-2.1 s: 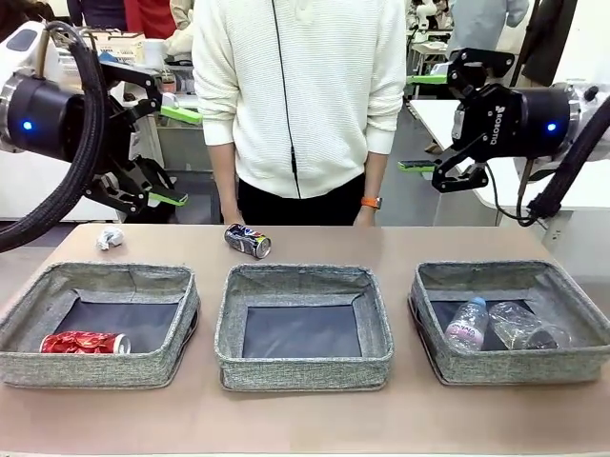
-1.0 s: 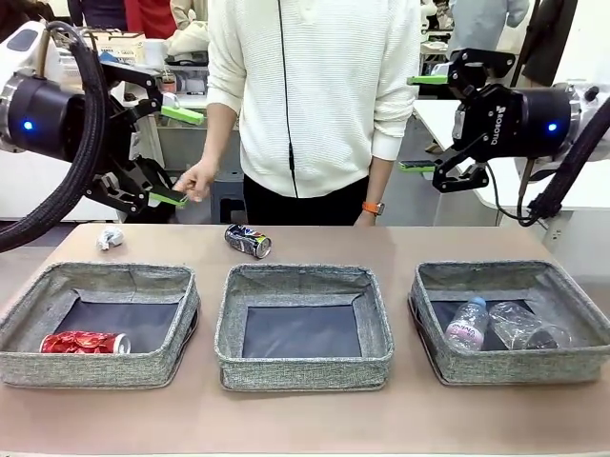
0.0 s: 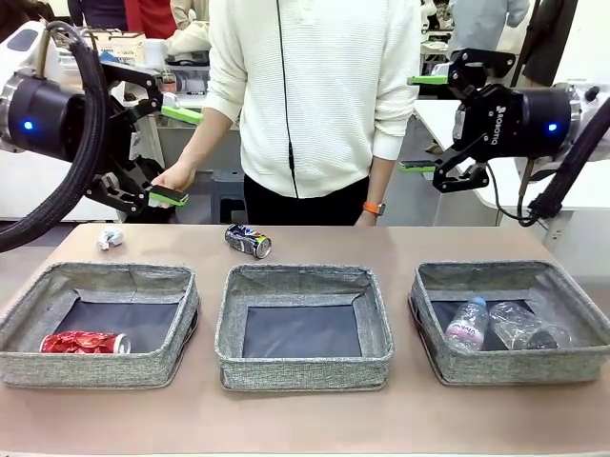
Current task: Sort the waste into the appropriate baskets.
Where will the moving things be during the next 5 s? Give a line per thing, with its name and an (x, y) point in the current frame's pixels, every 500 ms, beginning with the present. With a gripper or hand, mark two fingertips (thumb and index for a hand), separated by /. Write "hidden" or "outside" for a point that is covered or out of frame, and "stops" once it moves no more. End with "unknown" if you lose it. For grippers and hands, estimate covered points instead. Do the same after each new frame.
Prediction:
hand on the left: (157, 190)/(132, 207) (158, 194)/(132, 206) (164, 202)/(130, 211) (165, 204)/(130, 212) (164, 204)/(129, 212) (165, 205)/(131, 215) stops
robot's left gripper: (200, 122)/(186, 196) (174, 153)/(145, 209) (10, 183)/outside outside (59, 197)/(17, 198) (92, 221)/(56, 225) (102, 231)/(68, 233) (114, 230)/(82, 233) (121, 239)/(89, 241) (110, 240)/(103, 240) (111, 243)/(103, 243)

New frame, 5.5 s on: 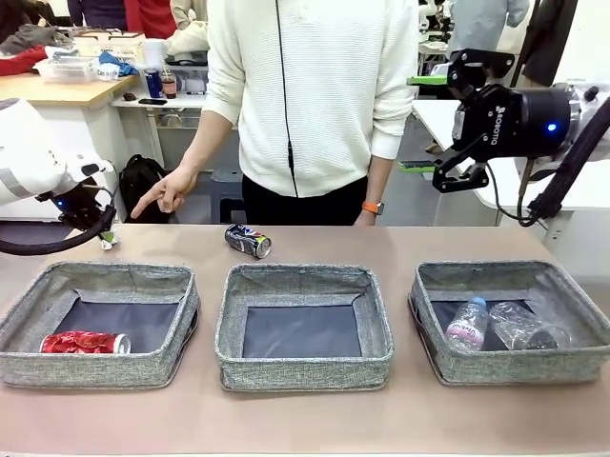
crumpled white paper: (110, 239) (44, 199) (16, 181) (32, 180) (131, 133) (245, 80) (272, 77) (290, 75) (297, 73) stops
hand on the left: (167, 207)/(132, 216) (197, 224)/(178, 225) (227, 231)/(217, 243) (226, 231)/(218, 242) (238, 231)/(230, 243) (253, 230)/(244, 243) (255, 230)/(247, 243) (255, 230)/(248, 243) (255, 230)/(247, 243) (253, 230)/(245, 243) (272, 208)/(275, 218)
hand on the right: (354, 233)/(359, 245) (339, 231)/(345, 243) (336, 230)/(342, 242) (340, 231)/(346, 243) (351, 232)/(356, 244) (362, 232)/(368, 245) stops
robot's left gripper: (106, 241)/(103, 241) (54, 207)/(50, 208) (14, 187)/(11, 189) (25, 191)/(22, 193) (139, 75)/(138, 80) (263, 88)/(258, 93) (252, 85)/(245, 87) (310, 58)/(303, 61) (303, 68)/(296, 71) stops

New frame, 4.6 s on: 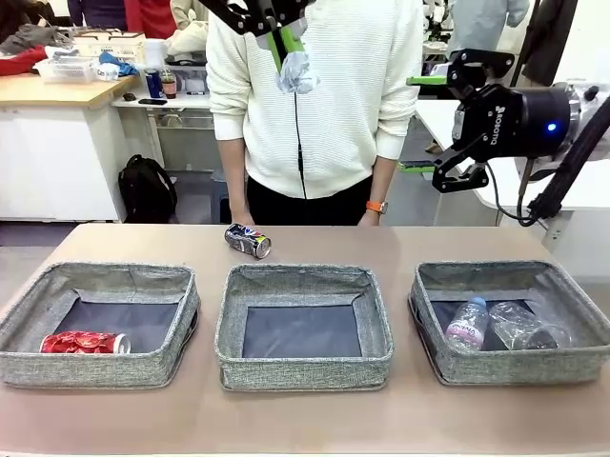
crumpled white paper: (297, 72) (297, 72) (297, 72) (297, 90) (295, 176) (293, 262) (282, 306) (278, 308) (300, 323) (315, 335) (315, 335)
hand on the left: (253, 230)/(245, 243) (277, 202)/(283, 212) (286, 217)/(274, 242) (290, 218)/(278, 244) (290, 218)/(279, 244) (291, 218)/(279, 244) (290, 218)/(279, 244) (289, 218)/(279, 244) (288, 216)/(277, 241) (271, 216)/(264, 234) (246, 222)/(240, 234)
hand on the right: (357, 232)/(364, 245) (358, 232)/(364, 245) (358, 231)/(365, 243) (359, 230)/(366, 242) (360, 231)/(366, 243) (360, 231)/(366, 243) (360, 231)/(365, 244) (358, 231)/(364, 244) (355, 231)/(362, 243) (344, 230)/(351, 242) (338, 229)/(344, 241)
robot's left gripper: (303, 68)/(295, 70) (303, 68)/(295, 70) (303, 68)/(295, 70) (303, 68)/(295, 70) (303, 87)/(296, 89) (299, 252)/(293, 253) (286, 320)/(281, 320) (294, 307)/(269, 309) (299, 298)/(267, 301) (299, 257)/(244, 266) (161, 118)/(136, 163)

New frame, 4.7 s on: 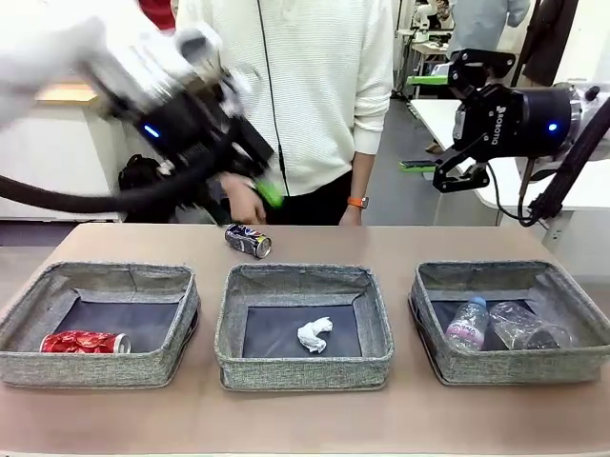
hand on the left: (261, 217)/(255, 229) (235, 225)/(229, 238) (228, 229)/(222, 241) (239, 218)/(233, 232) (253, 198)/(247, 216) (264, 184)/(258, 205) (267, 191)/(254, 216) stops
hand on the right: (338, 229)/(345, 241) (337, 229)/(344, 241) (338, 230)/(344, 241) (342, 230)/(348, 242) (347, 230)/(354, 242) (352, 230)/(359, 242) stops
robot's left gripper: (276, 204)/(228, 224) (56, 88)/(63, 153) outside/(9, 131) outside/(9, 133) outside/(8, 135) outside/(8, 135) outside/(7, 135) outside/(7, 135) (159, 135)/(133, 184) (226, 180)/(184, 209) (228, 182)/(186, 211)

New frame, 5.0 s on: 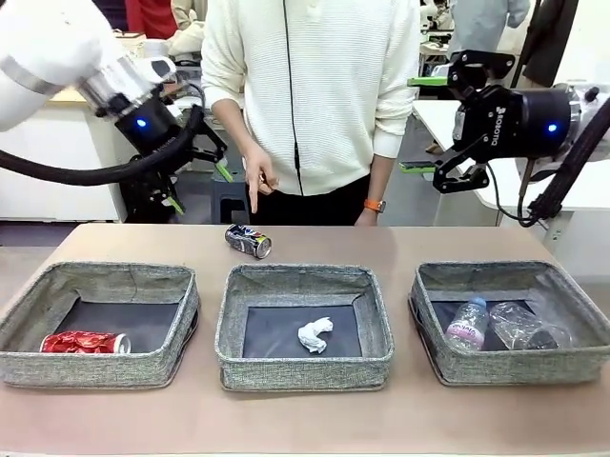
dark patterned drink can: (248, 241) (248, 241) (248, 241) (248, 241) (248, 242) (248, 244) (246, 245) (243, 247) (240, 249) stops
robot's left gripper: (228, 182)/(186, 211) (260, 225)/(217, 242) (257, 235)/(221, 250) (266, 228)/(237, 249) (262, 235)/(233, 257) (262, 243)/(233, 264) (247, 261)/(247, 261) (248, 260)/(245, 263) (257, 254)/(242, 263) (250, 233)/(222, 241) (224, 231)/(186, 240)

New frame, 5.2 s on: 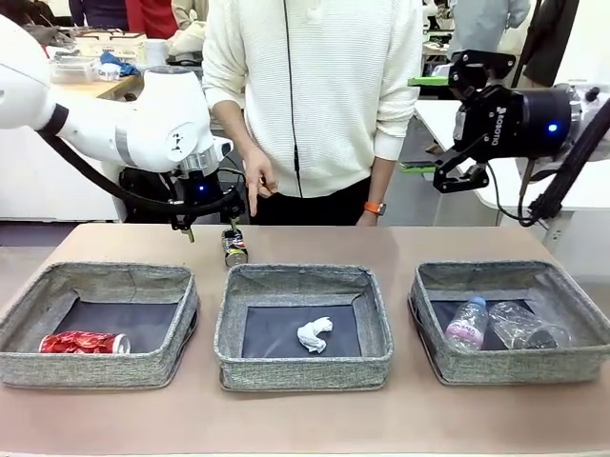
dark patterned drink can: (234, 248) (234, 248) (234, 248) (234, 249) (227, 246) (189, 227) (174, 216) (175, 211) (212, 169) (250, 117) (288, 65)
hand on the left: (265, 193)/(254, 216) (265, 193)/(254, 216) (265, 193)/(254, 216) (266, 193)/(254, 216) (266, 194)/(256, 216) (266, 195)/(266, 214) (252, 208)/(252, 224) (229, 228)/(221, 241) (225, 229)/(218, 241) (238, 229)/(231, 241) (251, 229)/(244, 242)
hand on the right: (356, 233)/(361, 246) (356, 233)/(361, 246) (356, 233)/(361, 246) (356, 233)/(361, 246) (355, 233)/(361, 246) (353, 233)/(360, 245) (347, 232)/(354, 244) (337, 230)/(344, 242) (336, 230)/(343, 242) (346, 231)/(352, 243) (355, 232)/(361, 244)
robot's left gripper: (233, 233)/(194, 241) (244, 238)/(205, 246) (252, 251)/(215, 259) (241, 264)/(230, 266) (245, 261)/(227, 265) (221, 247)/(201, 248) (207, 213)/(183, 217) (200, 221)/(176, 224) (243, 180)/(212, 185) (310, 82)/(271, 83) (333, 72)/(296, 73)

